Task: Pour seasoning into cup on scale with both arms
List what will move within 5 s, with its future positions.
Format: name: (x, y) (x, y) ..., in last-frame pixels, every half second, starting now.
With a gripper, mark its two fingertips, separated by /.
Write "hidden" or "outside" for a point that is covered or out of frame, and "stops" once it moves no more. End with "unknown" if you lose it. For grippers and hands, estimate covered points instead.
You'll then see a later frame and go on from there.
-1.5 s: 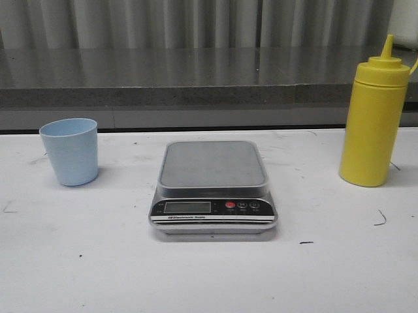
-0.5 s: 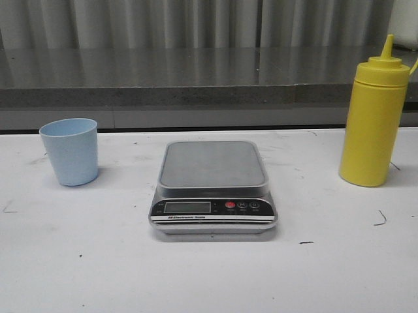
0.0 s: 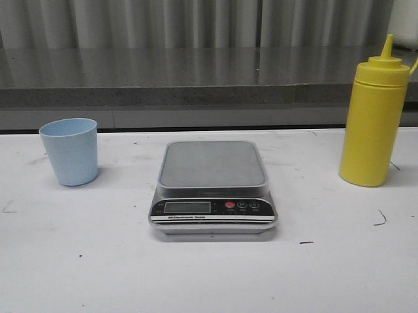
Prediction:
light blue cup: (71, 151) (71, 151) (71, 151) (71, 151) (71, 151) (71, 151) (71, 151) (71, 151) (71, 151) (73, 120) (150, 114)
robot's left gripper: outside outside outside outside outside outside outside/(20, 89) (21, 127)/(55, 126) (38, 139)/(50, 139) (47, 110)/(48, 110) (143, 79)/(145, 79)

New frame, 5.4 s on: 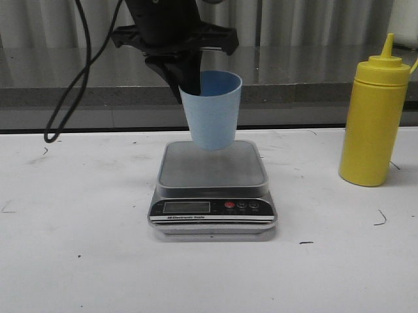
light blue cup: (211, 110) (210, 124) (205, 131) (202, 131) stops
robot's left gripper: (182, 95)/(183, 95) (182, 111)/(183, 111) (172, 119)/(193, 124) (164, 49)/(194, 50) outside outside outside stops
robot's right gripper: outside outside outside outside outside outside outside outside outside (409, 119)/outside (377, 132)/outside

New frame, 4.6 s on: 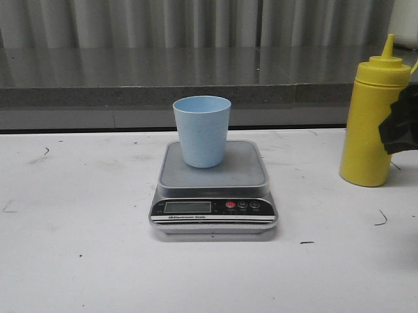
yellow squeeze bottle: (374, 119) (374, 118) (374, 117) (372, 103) (367, 69) (337, 53) (307, 44) (300, 45) (294, 45) (316, 50) (357, 58)
robot's right gripper: (398, 127)/outside (374, 131)/outside (353, 131)/(395, 132) (343, 131)/(377, 132) (343, 104)/(376, 93) (325, 82)/(341, 54) (317, 79)/(324, 48) (307, 68)/(295, 35) (309, 60)/(293, 29) (306, 75)/(308, 41) (365, 56)/(397, 37)

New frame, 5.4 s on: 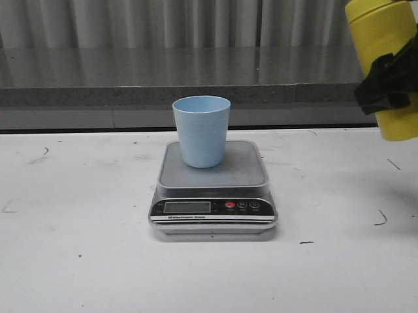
yellow squeeze bottle: (390, 65) (379, 83) (369, 101) (364, 113) (368, 115) stops
robot's right gripper: (369, 88)/(404, 77) (341, 117)/(372, 110) (340, 124)/(371, 121) (337, 129)/(368, 126) (353, 135)/(393, 132) (396, 151)/outside outside outside stops

